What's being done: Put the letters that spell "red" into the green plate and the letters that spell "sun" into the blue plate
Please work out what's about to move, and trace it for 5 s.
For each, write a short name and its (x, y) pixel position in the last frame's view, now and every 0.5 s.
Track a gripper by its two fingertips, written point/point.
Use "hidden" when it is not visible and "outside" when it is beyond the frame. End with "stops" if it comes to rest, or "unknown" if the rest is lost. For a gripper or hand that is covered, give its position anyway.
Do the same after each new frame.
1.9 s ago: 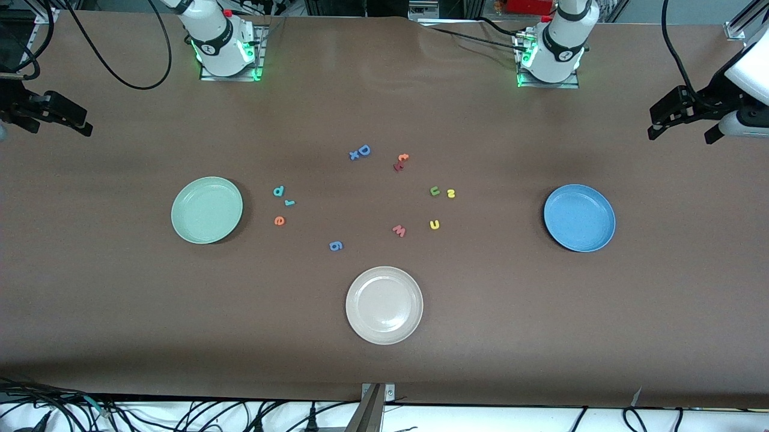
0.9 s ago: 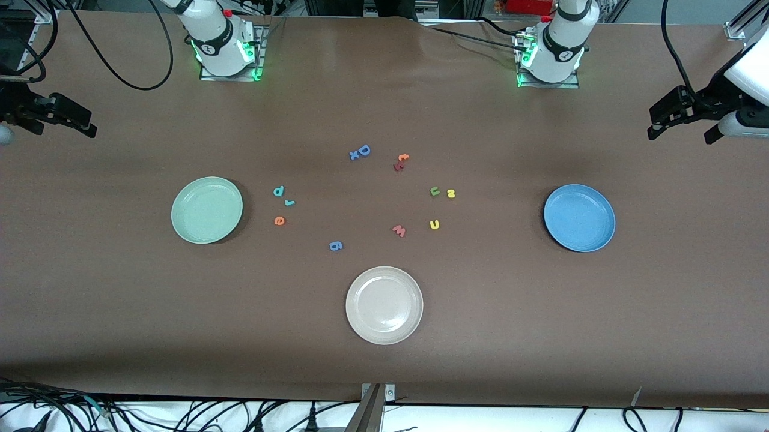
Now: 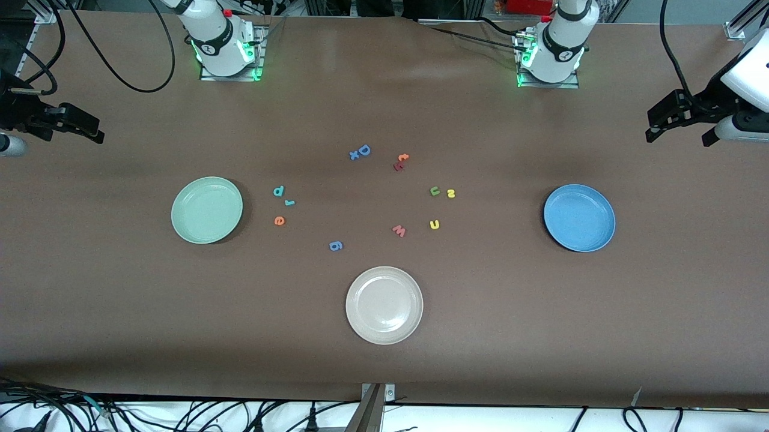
robot's right gripper: (54, 137)/(101, 139) (30, 133)/(78, 137) (38, 134)/(86, 137) (40, 134)/(88, 136) (40, 134)/(88, 136) (40, 134)/(88, 136) (40, 134)/(88, 136) (44, 134)/(92, 136) (44, 133)/(92, 135) (54, 129)/(100, 131) (102, 147)/(143, 146)

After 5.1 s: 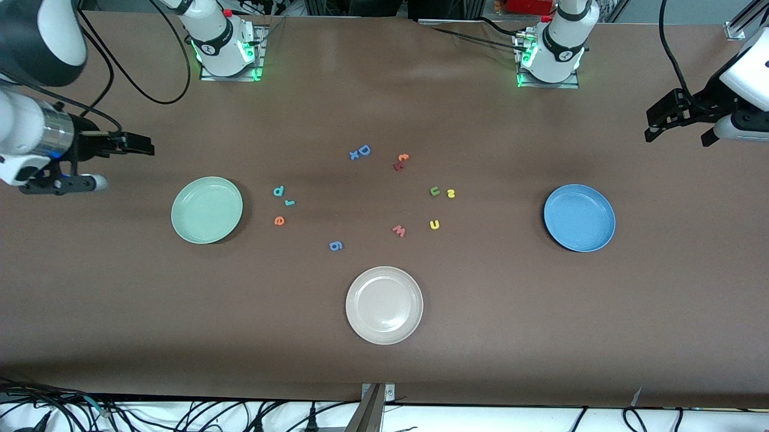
orange letter e: (279, 221) (279, 221) (279, 221) (279, 221) (279, 221) (279, 221) (277, 221) (274, 221) hidden (213, 221) hidden
robot's left gripper: (648, 137)/(699, 141) (647, 137)/(699, 141) (639, 142)/(689, 146) (608, 158)/(652, 163) (587, 171)/(627, 176) (527, 175)/(564, 175) (487, 175)/(523, 172) (461, 182)/(494, 178) (446, 191)/(478, 187) (444, 190)/(474, 187) (443, 191)/(470, 188)
robot's right gripper: (111, 153)/(152, 151) (162, 178)/(202, 177) (219, 206)/(253, 208) (255, 221)/(285, 224) (260, 220)/(289, 223) (269, 220)/(286, 222) (273, 222)/(281, 223) (261, 223)/(270, 224) (214, 226)/(224, 226) (203, 216)/(220, 215) (204, 208)/(237, 210)

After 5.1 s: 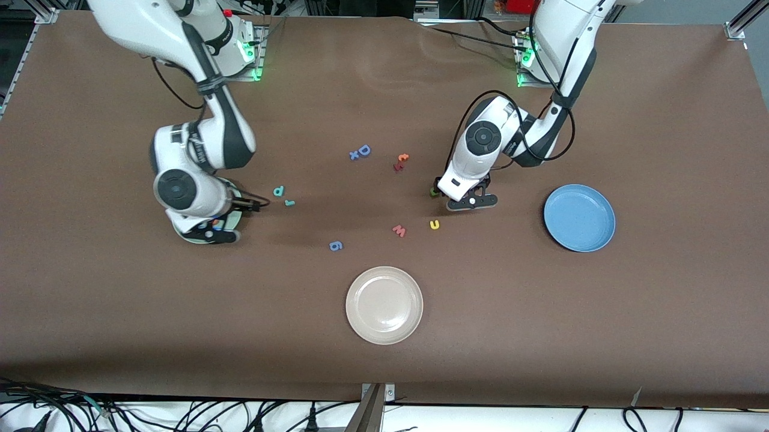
teal letter d: (278, 191) hidden (278, 191) (278, 191) (278, 191) (278, 191) (276, 191) (241, 190) (205, 193) (205, 194) hidden
robot's left gripper: (443, 192)/(470, 189) (449, 196)/(474, 192) (442, 193)/(468, 188) (443, 192)/(465, 188) (448, 191)/(457, 190) (452, 194)/(459, 193) (509, 212)/(517, 212) (558, 213)/(567, 215) (569, 209)/(577, 210) (564, 213)/(579, 216) (535, 209)/(566, 219)
robot's right gripper: (218, 203)/(251, 207) (262, 189)/(291, 199) (263, 186)/(284, 192) (265, 186)/(283, 191) (267, 189)/(284, 194) (269, 189)/(282, 192) (272, 191)/(280, 192) (237, 187)/(246, 188) (194, 193)/(203, 193) (191, 195)/(212, 195) (210, 189)/(240, 193)

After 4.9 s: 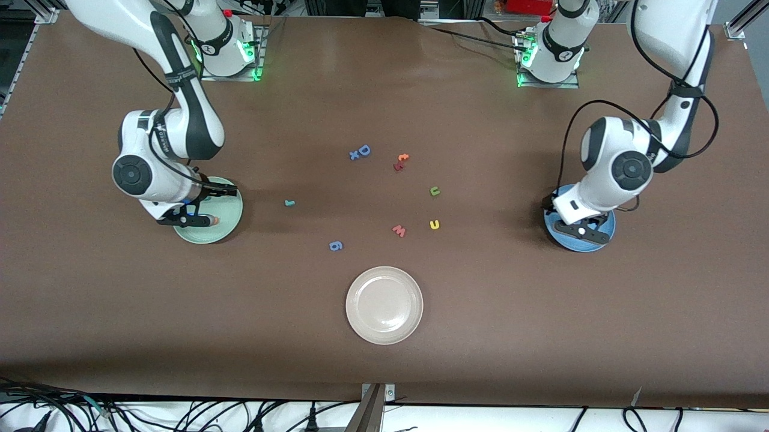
robot's left gripper: (548, 212)/(579, 221) (488, 202)/(521, 208) (451, 212)/(484, 209) (428, 222)/(458, 218) (419, 224)/(448, 218) (419, 223)/(445, 218) (425, 226)/(442, 222) (431, 227)/(439, 225) (472, 237)/(481, 237) (539, 230)/(548, 232) (580, 217)/(588, 221)
robot's right gripper: (200, 191)/(230, 193) (244, 186)/(272, 195) (277, 192)/(300, 203) (281, 198)/(300, 207) (282, 200)/(298, 207) stops

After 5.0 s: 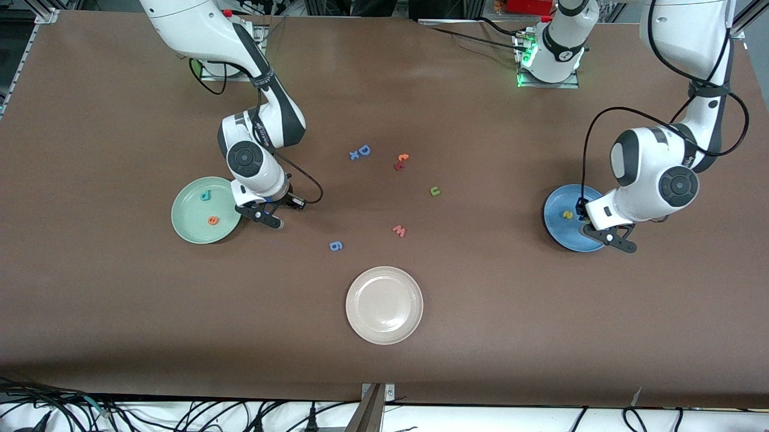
teal letter r: (288, 203) hidden hidden hidden (217, 203) stops
robot's left gripper: (581, 217)/(590, 220) (586, 212)/(598, 217) (571, 211)/(601, 224) (504, 195)/(537, 202) (457, 176)/(489, 180) (430, 174)/(461, 169) (426, 188)/(452, 174) (423, 192)/(446, 178) (424, 193)/(446, 180) (430, 193)/(440, 187) (448, 199)/(457, 196)
robot's right gripper: (286, 203)/(294, 206) (279, 204)/(288, 207) (233, 209)/(243, 211) (210, 203)/(220, 204) (200, 203)/(230, 207) (183, 193)/(220, 197) (157, 183)/(199, 187) (113, 158)/(158, 162) (108, 158)/(153, 162) (77, 142)/(123, 147) (72, 143)/(118, 147)

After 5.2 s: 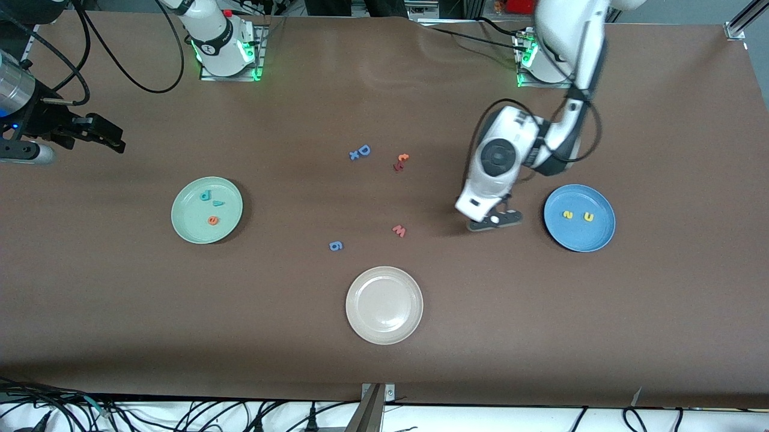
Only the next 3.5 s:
robot's left gripper: (474, 206)/(483, 204) (550, 213)/(560, 216) (559, 207)/(568, 210) (554, 211)/(581, 220) (591, 192)/(631, 204) (632, 184)/(678, 195) stops

